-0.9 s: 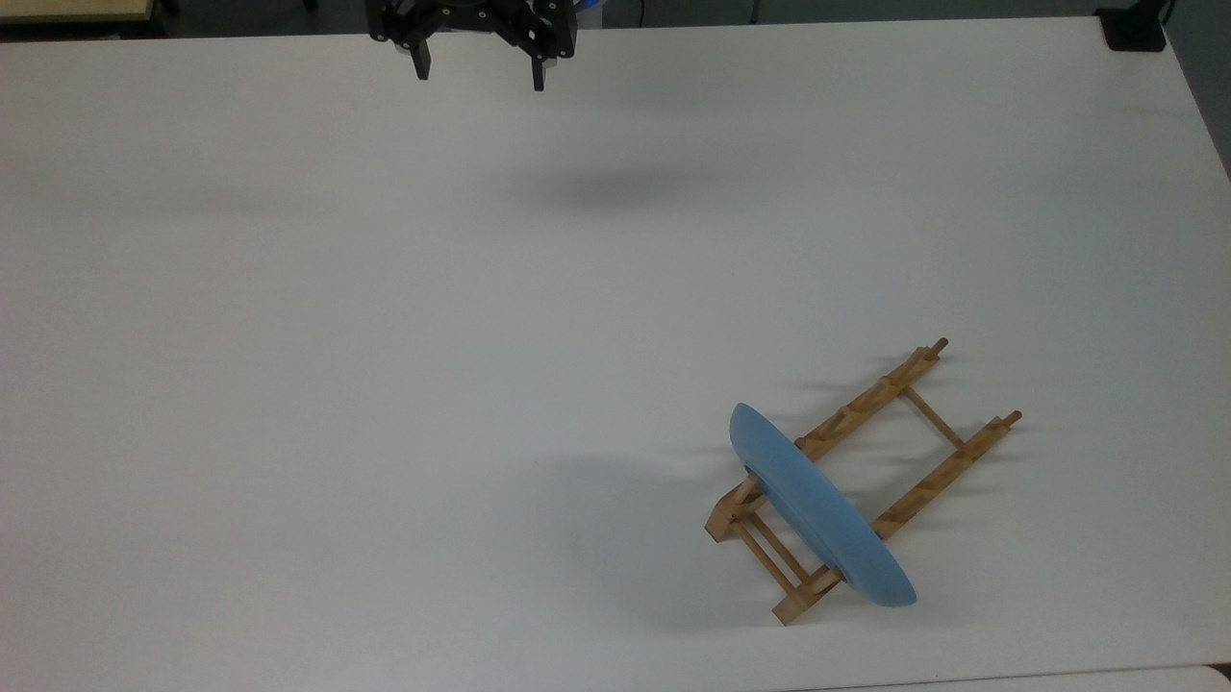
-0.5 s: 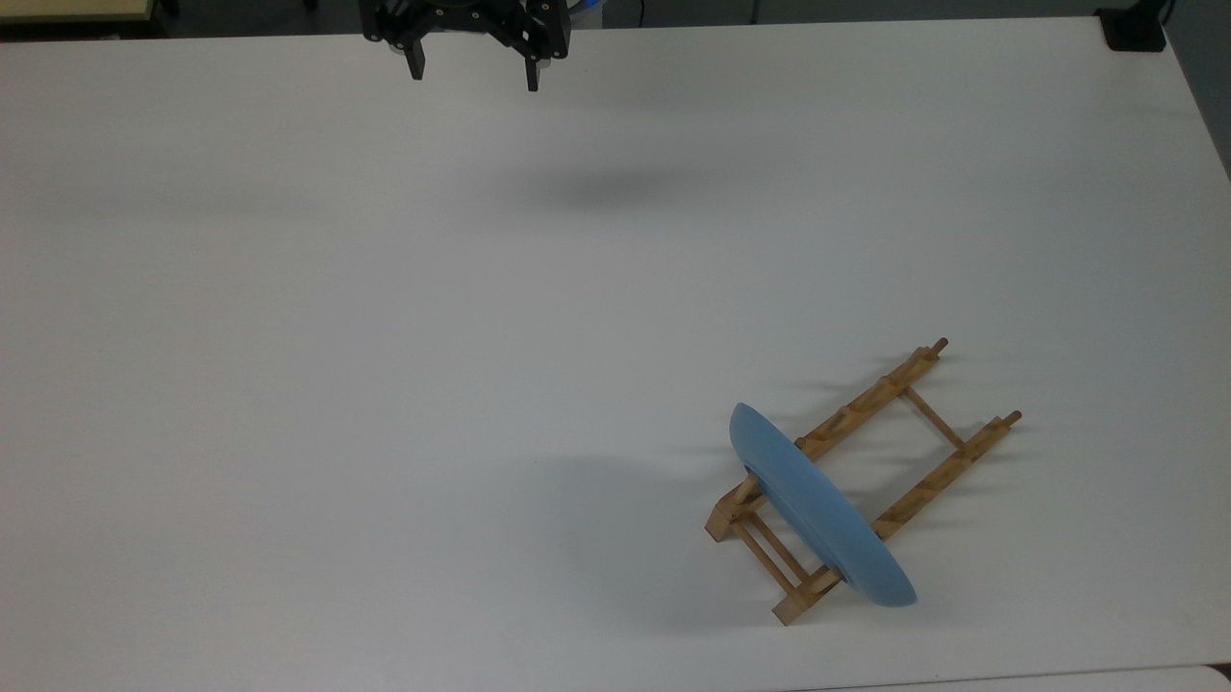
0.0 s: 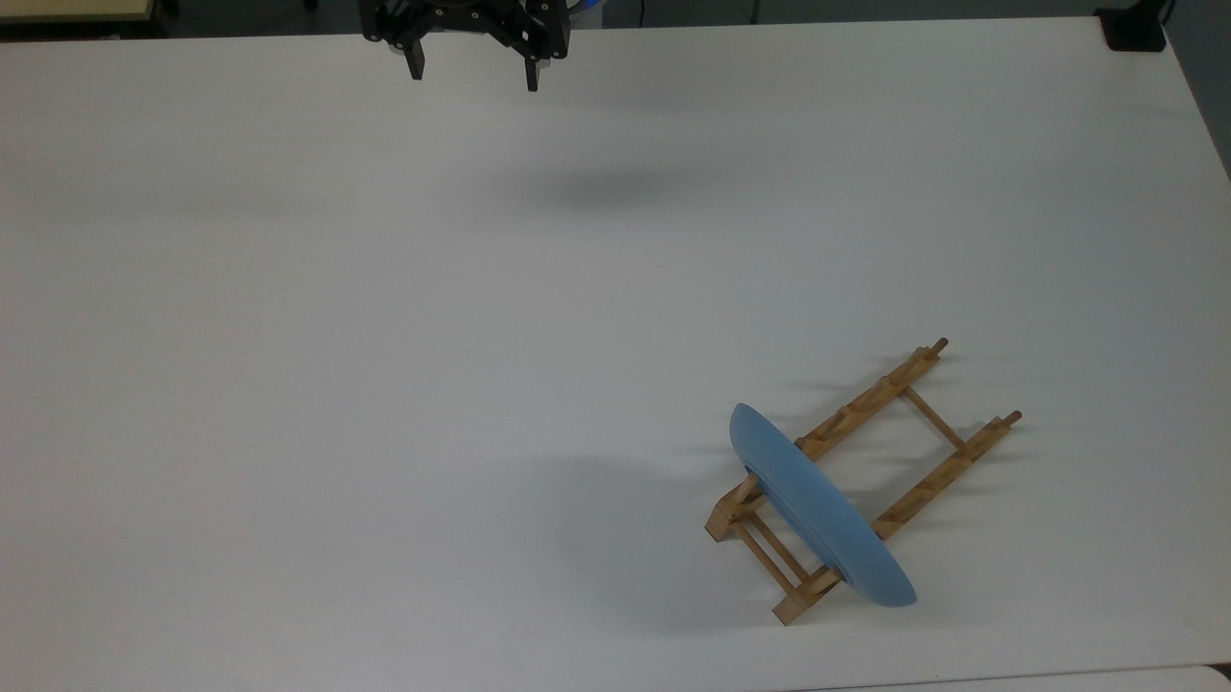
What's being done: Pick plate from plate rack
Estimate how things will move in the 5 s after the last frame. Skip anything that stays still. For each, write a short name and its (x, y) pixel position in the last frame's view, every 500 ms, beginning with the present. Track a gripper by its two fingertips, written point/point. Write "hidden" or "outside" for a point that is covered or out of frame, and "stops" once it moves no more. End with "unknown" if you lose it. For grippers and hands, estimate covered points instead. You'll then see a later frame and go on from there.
gripper: (426, 74)/(531, 86) (426, 74)/(531, 86) (426, 80)/(531, 92) (490, 128)/(605, 132) (597, 244)/(716, 264) (673, 346)/(778, 376) (709, 420)/(762, 437) (714, 423)/(766, 439) (726, 428)/(758, 438) (711, 428)/(768, 446) (726, 441)/(747, 447)

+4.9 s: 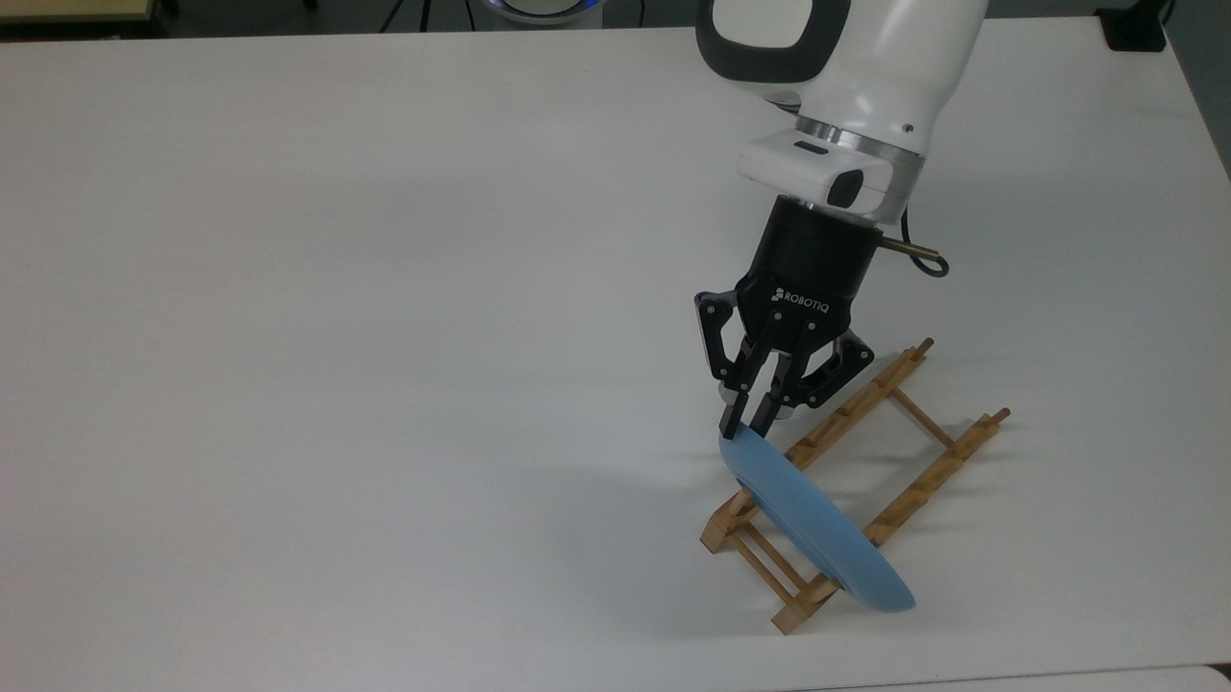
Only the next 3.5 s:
blue plate: (816, 519) (855, 512) (866, 480) (729, 354) (609, 238) (572, 192) (577, 198) (585, 210)
gripper: (726, 439)/(749, 446) (742, 434)/(751, 437) (742, 399)/(751, 402) (609, 297)/(619, 300) (489, 217)/(496, 216) (487, 220)/(491, 216) (511, 260)/(515, 257) (480, 274)/(520, 246)

